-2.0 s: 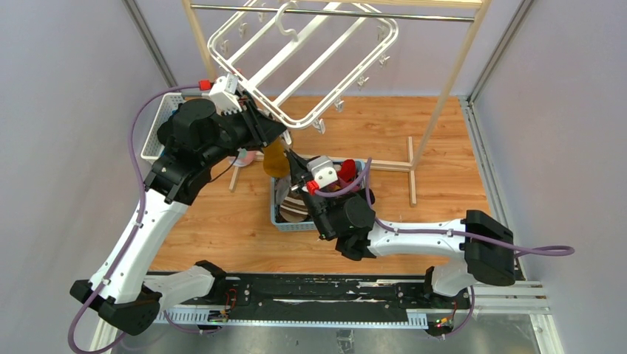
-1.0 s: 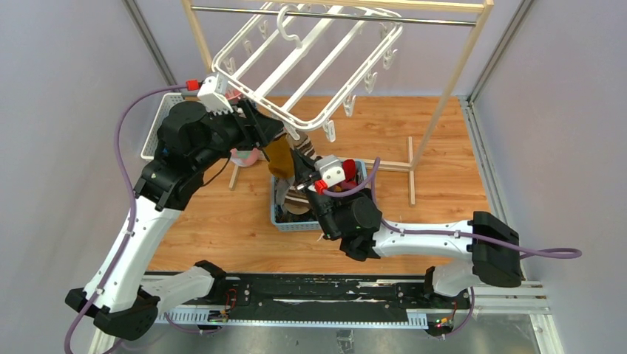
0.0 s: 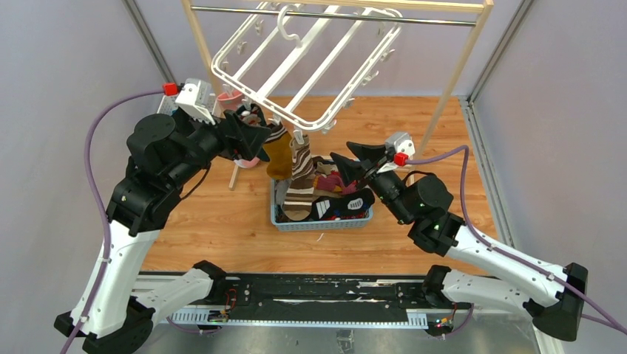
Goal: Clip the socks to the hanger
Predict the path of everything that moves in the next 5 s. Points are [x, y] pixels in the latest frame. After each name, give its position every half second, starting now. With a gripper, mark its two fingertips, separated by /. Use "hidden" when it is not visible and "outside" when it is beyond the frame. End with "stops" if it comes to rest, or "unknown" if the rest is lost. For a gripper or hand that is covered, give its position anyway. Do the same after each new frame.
brown striped sock: [300, 179] [300, 179] [300, 179] [300, 179] [299, 179] [298, 180] [292, 182] [286, 179] [284, 178] [287, 178] [291, 177]
mustard sock with striped cuff: [278, 153] [278, 153] [278, 153] [279, 152] [278, 152] [275, 154] [271, 153] [264, 152] [263, 150] [268, 152] [274, 154]
dark teal patterned sock: [255, 131] [254, 131] [255, 132] [255, 131] [254, 130] [251, 130] [246, 124] [245, 119] [244, 117] [249, 124] [256, 133]
pink sock: [238, 129] [238, 129] [238, 129] [238, 129] [238, 129] [237, 128] [234, 120] [236, 115] [234, 111] [237, 118] [241, 128]
robot's left gripper: [246, 123]/[270, 128] [249, 125]/[271, 130] [247, 125]/[270, 131] [247, 125]/[270, 131] [247, 125]/[269, 131] [247, 124]/[269, 130] [259, 138]/[277, 148] [274, 136]/[288, 143] [280, 135]/[285, 137] [281, 132]/[284, 134] [273, 117]/[276, 118]
robot's right gripper: [332, 151]/[345, 142] [319, 146]/[330, 137] [325, 132]/[331, 127] [324, 131]/[335, 123] [324, 128]/[329, 123] [320, 136]/[326, 131] [290, 141]/[297, 136] [281, 139]/[288, 134] [282, 139]/[288, 135] [290, 140]/[296, 136] [285, 151]/[292, 144]

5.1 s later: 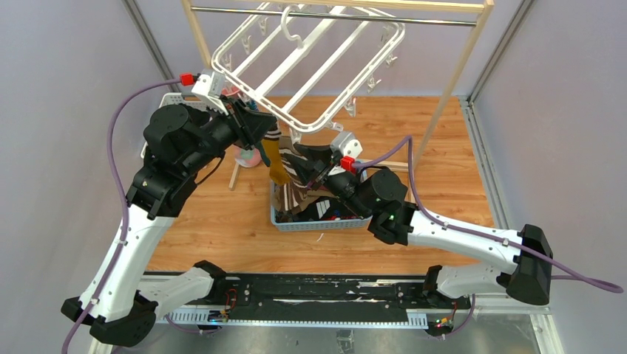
brown striped sock: [292, 177] [299, 174] [303, 173] [306, 172] [307, 171] [306, 171] [306, 171] [306, 171] [306, 171] [306, 171] [301, 174]
robot's left gripper: [272, 115]/[275, 116] [269, 114]/[272, 115] [268, 117]/[271, 118] [268, 118]/[271, 119] [267, 118]/[271, 119] [267, 118]/[270, 119] [267, 118]/[270, 119] [267, 117]/[270, 118] [266, 117]/[269, 118] [266, 117]/[269, 118] [267, 131]/[274, 134]
robot's right gripper: [285, 152]/[292, 144] [325, 142]/[337, 133] [336, 141]/[347, 131] [338, 131]/[349, 119] [339, 131]/[350, 115] [341, 124]/[348, 114] [343, 121]/[346, 116] [342, 123]/[346, 117] [344, 122]/[346, 118] [349, 122]/[352, 118] [322, 140]/[325, 136]

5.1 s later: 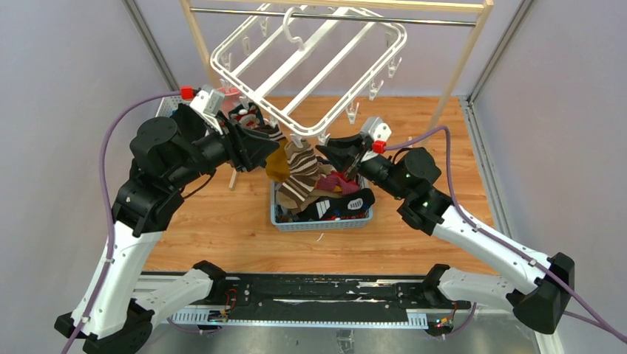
white clip hanger: [308, 62] [311, 60] [310, 60] [308, 61] [310, 62] [311, 61] [312, 61] [315, 60] [319, 60] stops
brown striped sock: [300, 175] [291, 174] [280, 170] [274, 167] [276, 164] [275, 162] [275, 160] [272, 158] [269, 157] stops
mustard sock with striped cuff: [276, 154] [271, 152] [265, 150] [262, 148] [262, 147] [259, 145] [257, 144] [264, 143] [272, 142] [266, 140] [263, 139]
dark teal patterned sock: [250, 130] [249, 121] [246, 115] [243, 111] [242, 106] [242, 105] [242, 104] [248, 103] [256, 103] stops
pink sock: [236, 127] [239, 117] [237, 113] [234, 108] [234, 100] [236, 99] [238, 97] [244, 96] [250, 94] stops
robot's left gripper: [269, 136]/[279, 142] [282, 138]/[296, 150] [279, 127]/[294, 138] [281, 128]/[294, 135] [281, 124]/[291, 128] [280, 123]/[286, 126] [278, 122]/[284, 125] [278, 123]/[282, 124] [275, 123]/[279, 123] [273, 122]/[277, 123] [269, 121]/[279, 123]
robot's right gripper: [316, 144]/[319, 140] [290, 145]/[294, 141] [287, 141]/[291, 137] [279, 141]/[284, 138] [276, 140]/[281, 137] [270, 142]/[275, 139] [275, 165]/[292, 153] [289, 147]/[308, 133] [280, 135]/[295, 117] [277, 136]/[284, 123] [277, 131]/[280, 126]

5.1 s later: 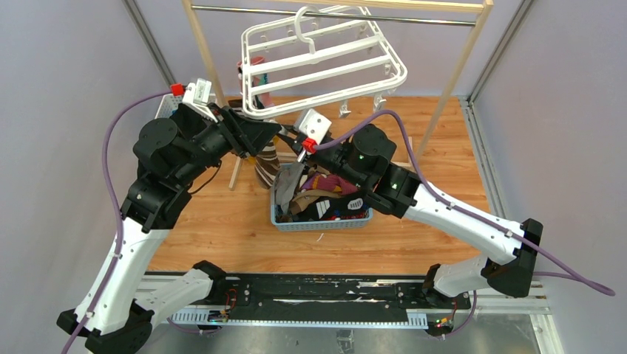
mustard sock with striped cuff: [263, 139] [263, 139] [267, 141] [268, 141] [270, 140] [271, 140] [273, 139] [273, 138] stops
black sock with white and blue marks: [339, 206] [339, 206] [339, 206] [339, 206] [339, 206] [339, 206] [339, 206] [339, 206] [338, 206] [334, 199] [324, 182]
dark teal patterned sock: [256, 103] [257, 102] [258, 103] [259, 103] [263, 104] [266, 105] stops
pink sock: [255, 95] [254, 95] [255, 94] [260, 96] [263, 95] [265, 94] stops
robot's right gripper: [277, 131]/[279, 126] [273, 135]/[276, 132] [269, 138]/[273, 135] [266, 139]/[271, 136] [260, 144]/[277, 132] [327, 150]/[354, 139] [352, 181]/[370, 179] [358, 198]/[375, 200] [363, 201]/[378, 205] [369, 182]/[369, 182] [339, 155]/[340, 155]

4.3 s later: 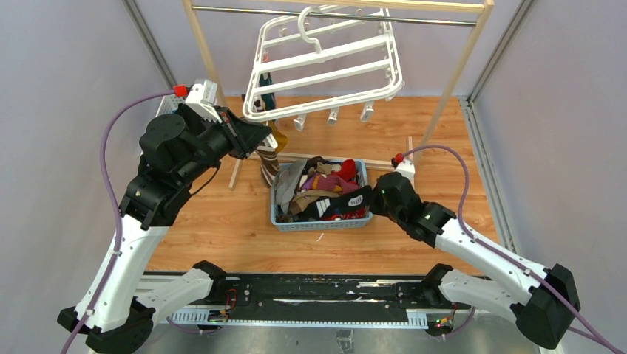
black sock with white and blue marks: [337, 204] [327, 187] [318, 171] [336, 168] [331, 182] [327, 195] [337, 194] [338, 197] stops
robot's right gripper: [368, 197]/[369, 197] [348, 158]/[348, 158] [338, 146]/[338, 146] [346, 137]/[346, 137] [333, 140]/[333, 140] [353, 168]/[353, 168] [369, 168]/[387, 164] [340, 216]/[348, 190] [308, 239]/[303, 213] [294, 198]/[294, 197] [296, 221]/[303, 200]

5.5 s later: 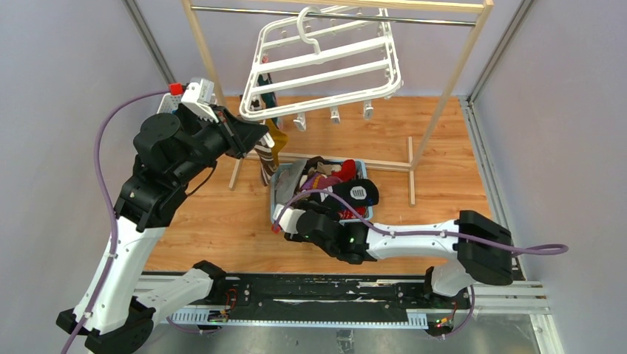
black sock with white and blue marks: [341, 199] [341, 198] [342, 199] [342, 199] [336, 198] [317, 196] [325, 196] [339, 198] [332, 195] stops
robot's right gripper: [301, 222]/[308, 205] [305, 199]/[305, 198] [293, 215]/[304, 196] [308, 234]/[315, 213] [313, 212]/[314, 211] [303, 193]/[303, 192] [335, 189]/[340, 188] [342, 182]/[355, 175] [337, 216]/[345, 195] [337, 217]/[339, 199] [333, 212]/[335, 194]

